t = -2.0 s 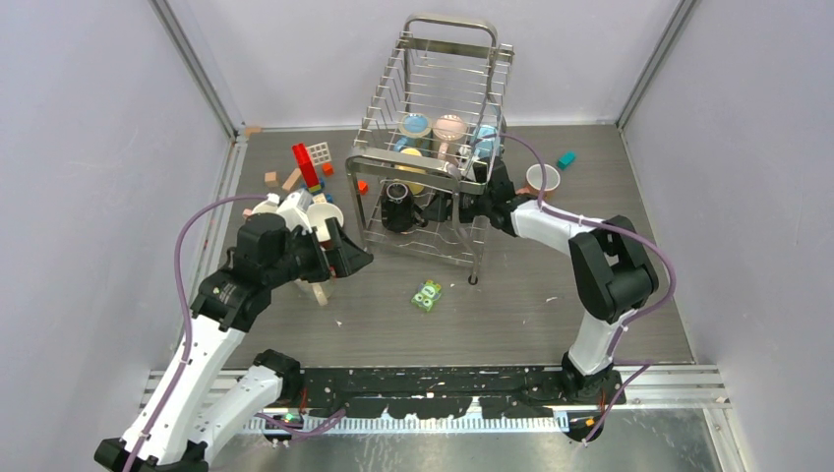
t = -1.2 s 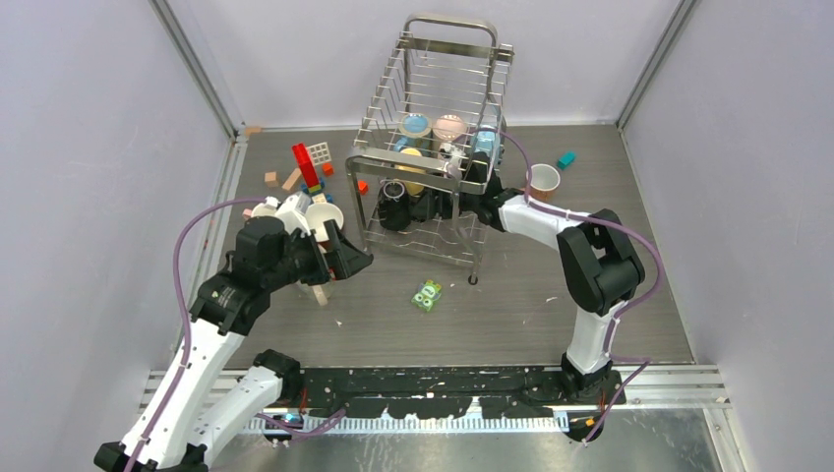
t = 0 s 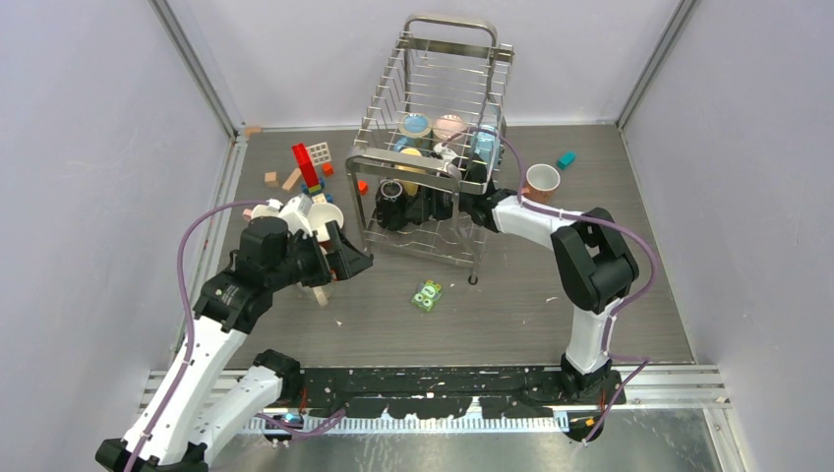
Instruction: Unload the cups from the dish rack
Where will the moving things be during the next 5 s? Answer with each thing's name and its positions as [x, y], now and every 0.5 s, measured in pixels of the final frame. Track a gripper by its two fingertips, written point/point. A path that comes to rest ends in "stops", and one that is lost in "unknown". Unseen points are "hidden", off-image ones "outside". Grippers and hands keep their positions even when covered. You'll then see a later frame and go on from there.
black mug: [394, 206] [397, 205] [401, 204] [416, 203] [439, 207] [465, 210] [495, 208] [518, 226] [528, 250] [512, 270] [494, 279]
robot's left gripper: [339, 268]/[370, 260] [340, 269]/[371, 261] [340, 271]/[370, 263] [342, 273]/[372, 263] [349, 269]/[376, 258] [370, 271]/[389, 258] [406, 277]/[425, 266] [423, 282]/[439, 270] [438, 299]/[453, 285] [445, 301]/[453, 280] [449, 302]/[453, 279]
robot's right gripper: [406, 215]/[420, 213] [408, 217]/[416, 216] [413, 217]/[417, 216] [425, 217]/[430, 218] [448, 213]/[453, 215] [469, 211]/[474, 213] [497, 212]/[502, 215] [523, 227]/[529, 231] [534, 258]/[539, 262] [520, 277]/[525, 281] [498, 284]/[502, 289]

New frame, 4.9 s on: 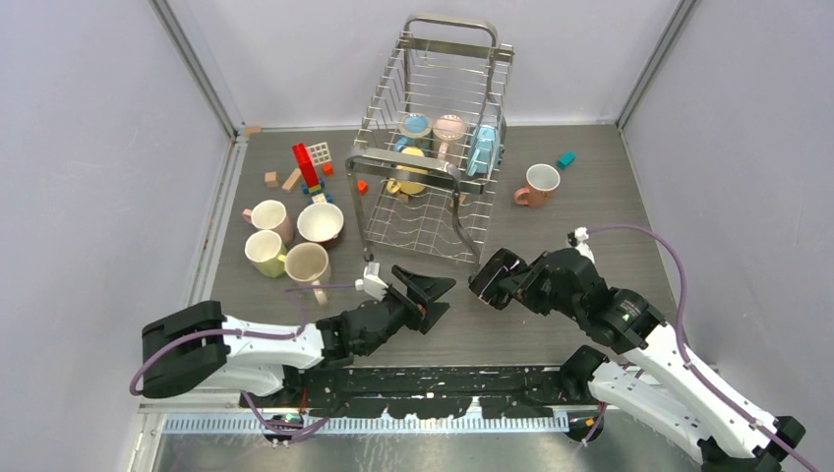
black mug: [496, 279] [486, 280] [477, 285] [471, 286] [458, 278] [432, 288] [387, 278] [315, 267] hidden hidden [245, 284]
robot's left gripper: [448, 302]/[453, 280] [454, 299]/[455, 278] [457, 293]/[457, 277] [457, 287]/[455, 276] [451, 275]/[451, 273] [429, 283]/[429, 281] [385, 277]/[387, 276] [323, 265]/[326, 265] [291, 235]/[294, 234] [252, 233]/[255, 231] [249, 270]/[252, 268]
robot's right gripper: [502, 283]/[506, 288] [491, 284]/[495, 289] [480, 290]/[483, 295] [473, 290]/[475, 295] [463, 281]/[464, 286] [453, 265]/[463, 291] [461, 261]/[482, 286] [458, 265]/[486, 285] [461, 263]/[494, 278] [462, 272]/[500, 279] [461, 283]/[499, 284]

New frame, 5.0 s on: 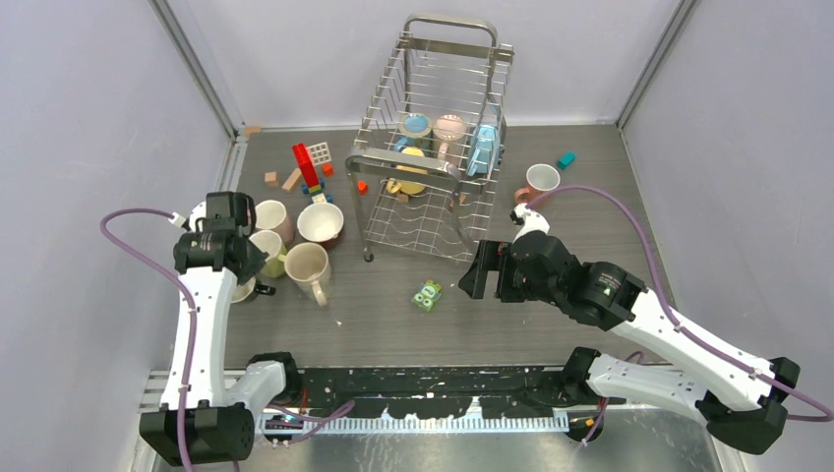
black mug: [245, 284] [260, 293] [266, 296] stops
yellow mug: [409, 172] [409, 172] [409, 172] [409, 172] [409, 172] [409, 172] [409, 172] [409, 172] [413, 177] [425, 186] [427, 189]
metal wire dish rack: [430, 151] [430, 151] [430, 151] [430, 151] [430, 151] [430, 151] [430, 151] [430, 151] [437, 153] [461, 158] [467, 159]
robot's left gripper: [251, 272]/[253, 270] [270, 288]/[272, 286] [277, 283]/[279, 281] [274, 290]/[283, 281] [269, 275]/[280, 264] [269, 252]/[289, 232] [311, 194]/[336, 176] [352, 203]/[376, 188] [373, 214]/[397, 201] [405, 236]/[432, 227] [396, 196]/[416, 195]
robot's right gripper: [461, 283]/[499, 285] [463, 287]/[500, 287] [461, 289]/[498, 289] [460, 290]/[497, 289] [459, 288]/[497, 287] [476, 267]/[515, 270] [504, 227]/[539, 245] [512, 213]/[542, 237] [513, 215]/[540, 240] [513, 219]/[541, 244] [533, 213]/[557, 242]

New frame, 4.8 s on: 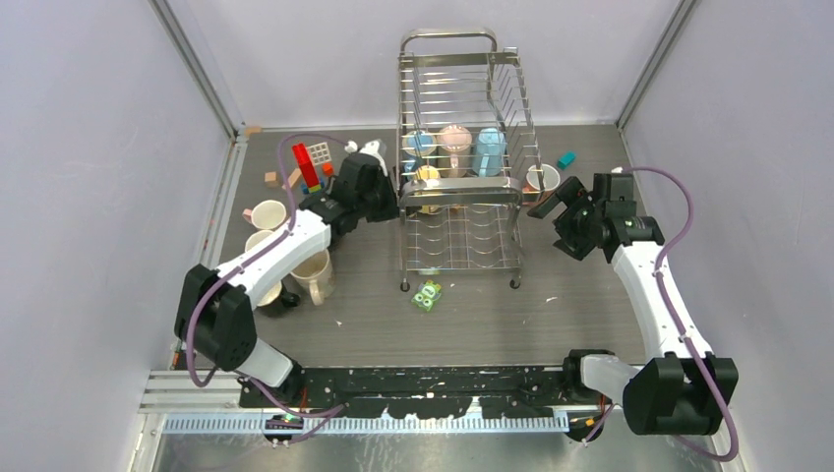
yellow mug: [427, 189] [427, 189] [427, 189] [424, 187] [405, 186] [381, 184] [356, 183] [360, 163] [388, 129] [415, 94] [422, 60]
robot's left gripper: [395, 210]/[419, 205] [404, 201]/[421, 204] [409, 205]/[424, 209] [417, 202]/[421, 203] [411, 210]/[415, 212] [392, 200]/[396, 201] [360, 213]/[365, 212] [339, 155]/[344, 154] [379, 97]/[382, 95] [432, 87]/[433, 85] [439, 64]/[439, 62]
robot's right gripper: [530, 214]/[555, 243] [535, 216]/[558, 245] [535, 217]/[559, 246] [535, 217]/[559, 247] [534, 221]/[559, 250] [535, 220]/[560, 249] [546, 201]/[573, 229] [566, 158]/[595, 189] [541, 100]/[565, 128] [473, 83]/[493, 101] [464, 73]/[478, 95]

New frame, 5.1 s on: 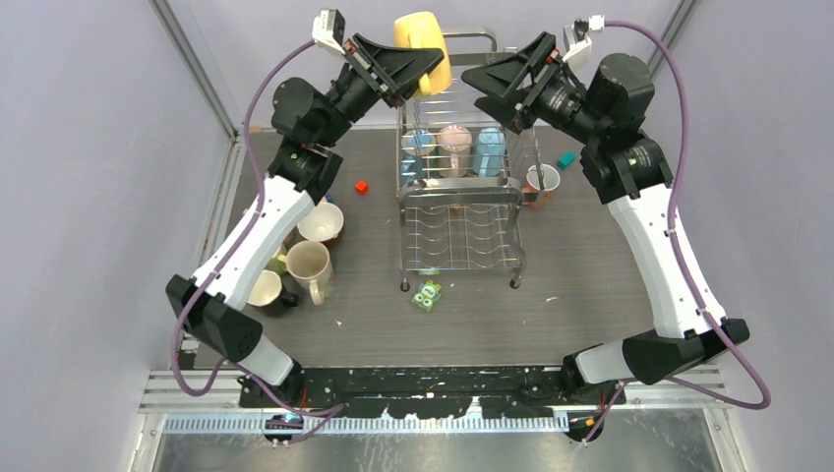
yellow mug: [422, 53] [448, 45] [453, 37] [467, 34] [467, 30] [475, 24] [495, 30] [558, 66] [618, 120] [610, 166] [596, 187]
robot's left gripper: [442, 53]/[441, 51] [464, 39]/[463, 36] [461, 28]/[459, 26] [472, 27]/[470, 25] [472, 27]/[464, 24] [474, 44]/[448, 34] [422, 51]/[405, 40] [401, 110]/[409, 102] [382, 151]/[400, 151] [376, 179]/[397, 179] [374, 195]/[395, 195]
robot's right gripper: [464, 75]/[476, 100] [482, 39]/[475, 77] [495, 17]/[476, 56] [487, 16]/[475, 31] [488, 15]/[484, 19] [502, 4]/[496, 8] [500, 7]/[498, 11] [554, 44]/[556, 48] [622, 98]/[626, 102] [602, 153]/[606, 156] [582, 180]/[585, 183]

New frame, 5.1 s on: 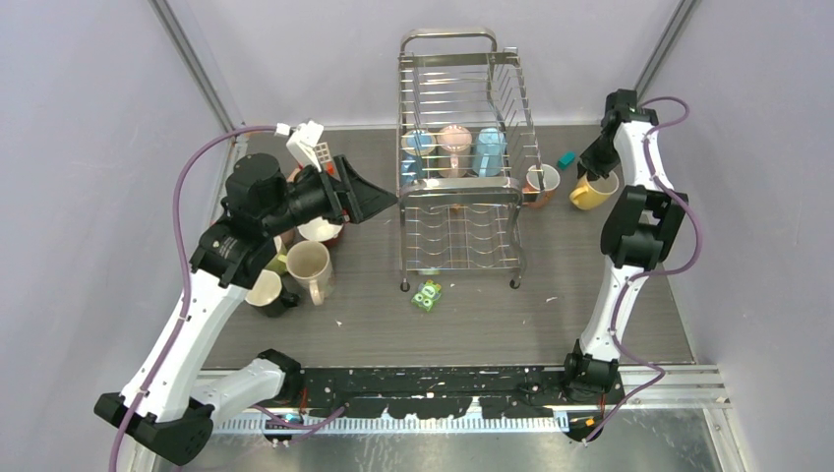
yellow mug: [594, 190] [586, 192] [579, 191] stops
robot's left gripper: [374, 196]/[395, 196] [375, 197]/[398, 197] [375, 203]/[398, 201] [363, 210]/[389, 206] [359, 203]/[387, 196] [380, 185]/[403, 182] [390, 178]/[411, 177] [396, 168]/[413, 170] [404, 172]/[418, 175] [408, 174]/[418, 177] [410, 174]/[416, 176]
robot's right gripper: [581, 179]/[583, 181] [574, 182]/[576, 184] [560, 175]/[579, 191] [563, 159]/[588, 181] [566, 149]/[595, 178] [566, 149]/[594, 181] [565, 147]/[591, 178] [570, 139]/[596, 170] stops

